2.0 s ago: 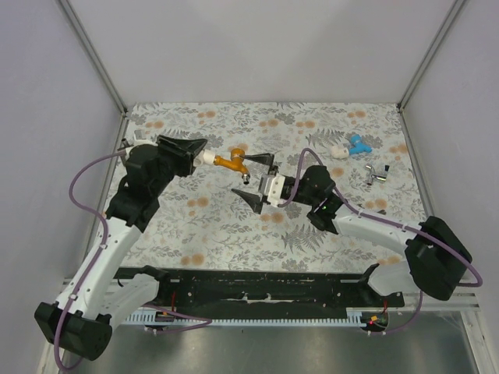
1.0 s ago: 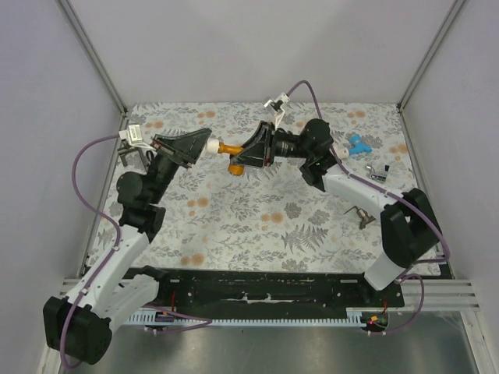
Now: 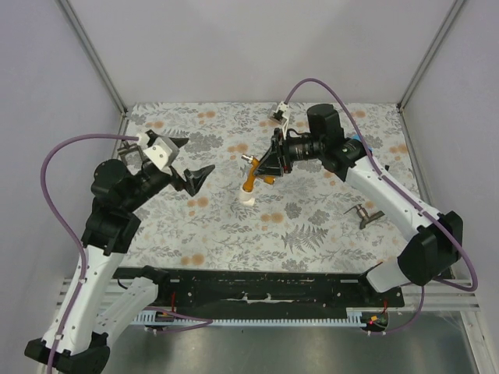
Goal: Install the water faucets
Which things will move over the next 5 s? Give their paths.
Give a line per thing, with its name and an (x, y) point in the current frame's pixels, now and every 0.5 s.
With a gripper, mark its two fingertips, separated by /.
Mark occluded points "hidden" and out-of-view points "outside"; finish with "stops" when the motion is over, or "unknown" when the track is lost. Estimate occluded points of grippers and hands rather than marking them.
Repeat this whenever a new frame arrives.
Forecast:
orange faucet: (255, 172) (256, 170) (254, 166) (253, 163) (256, 160) (260, 164) (261, 171) (262, 178) (265, 179) (267, 179) (263, 174)
white elbow pipe fitting: (246, 198) (246, 195) (242, 190) (238, 185) (235, 178) (241, 182) (243, 190) (245, 198) (247, 197) (248, 195) (243, 192)
robot's left gripper: (191, 140)/(214, 164) (220, 172)/(232, 199) (240, 176)/(248, 202) (244, 180)/(248, 189) (237, 169)/(246, 177) (238, 173)/(247, 180) (230, 184)/(240, 190) (248, 196)/(254, 203) (255, 197)/(260, 205) (247, 188)/(254, 198) (239, 185)/(247, 195)
robot's right gripper: (254, 172)/(256, 167) (255, 170)/(256, 166) (252, 166)/(253, 161) (251, 164)/(252, 159) (255, 155)/(259, 155) (258, 150)/(269, 155) (269, 139)/(292, 136) (265, 172)/(274, 148) (263, 179)/(262, 164) (253, 163)/(258, 163) (252, 158)/(262, 155)

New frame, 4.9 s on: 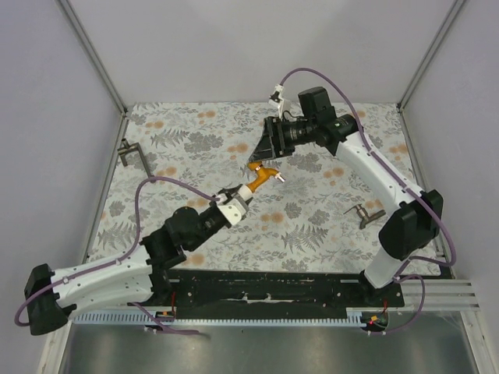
white elbow pipe fitting: (244, 193) (235, 186) (235, 180) (240, 175) (240, 179) (240, 187) (233, 187) (237, 182) (250, 179) (245, 183) (247, 192)
robot's left gripper: (243, 185)/(251, 195) (228, 182)/(235, 188) (246, 179)/(248, 186) (250, 175)/(251, 181) (244, 170)/(249, 181) (244, 178)/(249, 188) (233, 179)/(241, 189) (240, 182)/(247, 189) (257, 179)/(260, 184) (250, 177)/(254, 186) (253, 183)/(257, 194)
robot's right gripper: (251, 159)/(261, 158) (269, 176)/(273, 152) (273, 183)/(273, 153) (268, 173)/(266, 160) (261, 163)/(260, 160) (253, 167)/(254, 169) (264, 145)/(268, 146) (280, 175)/(282, 149) (278, 180)/(277, 152) (269, 173)/(266, 165) (260, 169)/(260, 170)

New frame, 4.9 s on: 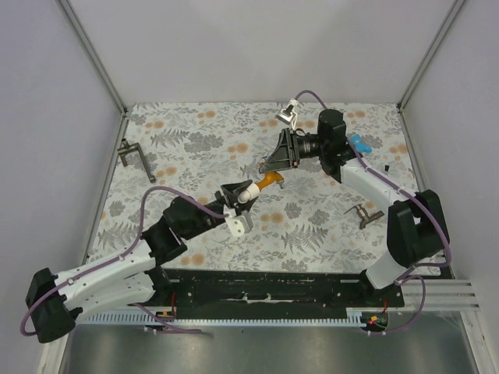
orange faucet: (269, 178) (253, 170) (240, 164) (261, 158) (267, 155) (269, 150) (264, 149) (258, 155) (252, 168) (249, 173) (268, 182)
white elbow pipe fitting: (249, 193) (234, 186) (221, 177) (237, 164) (240, 161) (241, 158) (238, 162) (235, 173) (229, 182) (230, 188) (245, 194)
robot's left gripper: (253, 182)/(257, 194) (242, 181)/(248, 191) (223, 174)/(232, 179) (243, 164)/(246, 166) (250, 162)/(250, 164) (252, 158)/(251, 160) (243, 159)/(249, 168) (236, 159)/(243, 168) (226, 174)/(234, 183) (231, 187)/(239, 194) (252, 194)/(255, 200)
robot's right gripper: (260, 169)/(260, 169) (258, 160)/(259, 164) (271, 154)/(271, 145) (278, 171)/(283, 148) (268, 168)/(270, 145) (263, 159)/(261, 149) (260, 164)/(257, 157) (257, 170)/(259, 170) (258, 157)/(265, 156) (277, 178)/(282, 149) (283, 194)/(281, 162)

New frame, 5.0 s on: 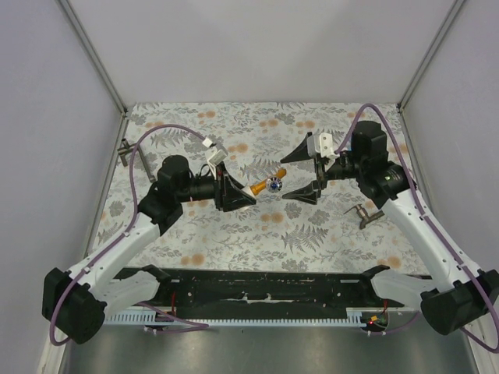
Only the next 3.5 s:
orange faucet: (270, 182) (272, 183) (266, 180) (263, 187) (265, 185) (279, 179) (284, 181) (285, 182)
white elbow pipe fitting: (246, 195) (248, 197) (247, 200) (249, 209) (249, 203) (257, 184) (261, 182) (261, 182)
robot's left gripper: (252, 194)/(255, 200) (256, 194)/(257, 201) (255, 196)/(256, 203) (249, 187)/(253, 195) (228, 168)/(237, 173) (180, 178)/(206, 178) (140, 168)/(170, 161) (109, 162)/(141, 151)
robot's right gripper: (283, 195)/(281, 162) (274, 194)/(269, 170) (268, 188)/(263, 171) (261, 181)/(266, 174) (267, 184)/(271, 182) (278, 170)/(293, 173) (335, 148)/(361, 155) (400, 160)/(437, 171)

